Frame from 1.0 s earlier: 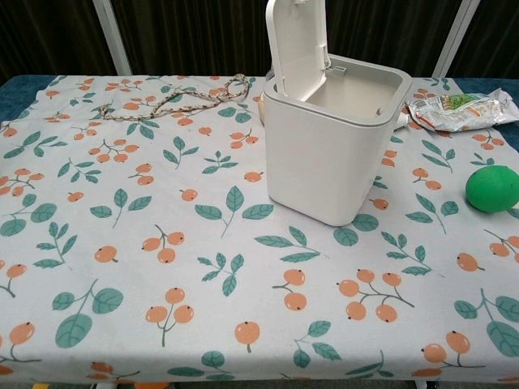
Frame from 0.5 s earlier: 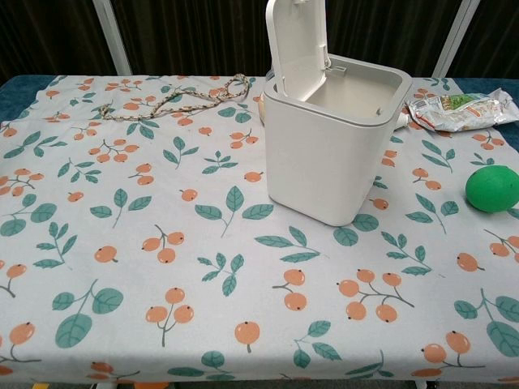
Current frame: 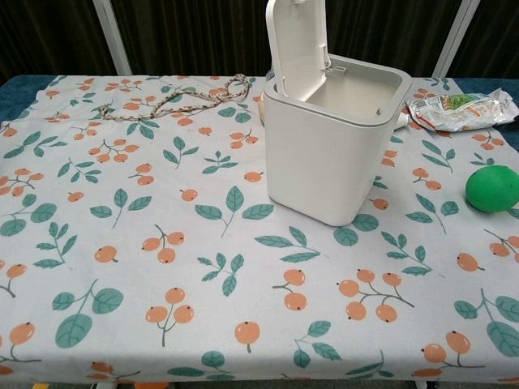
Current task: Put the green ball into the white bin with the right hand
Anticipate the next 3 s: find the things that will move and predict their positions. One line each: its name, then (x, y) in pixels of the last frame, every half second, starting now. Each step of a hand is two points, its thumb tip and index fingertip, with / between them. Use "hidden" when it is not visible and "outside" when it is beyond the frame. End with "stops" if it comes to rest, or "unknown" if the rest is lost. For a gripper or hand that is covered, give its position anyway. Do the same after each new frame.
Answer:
green ball: (493, 189) (494, 189) (496, 191) (492, 116) (419, 44) hidden hidden
black five-fingered robot hand: outside (509, 219)/(465, 152) (499, 218)/(469, 175) (487, 149)/(460, 100) (412, 85)/(402, 19) (404, 89)/(405, 1) outside

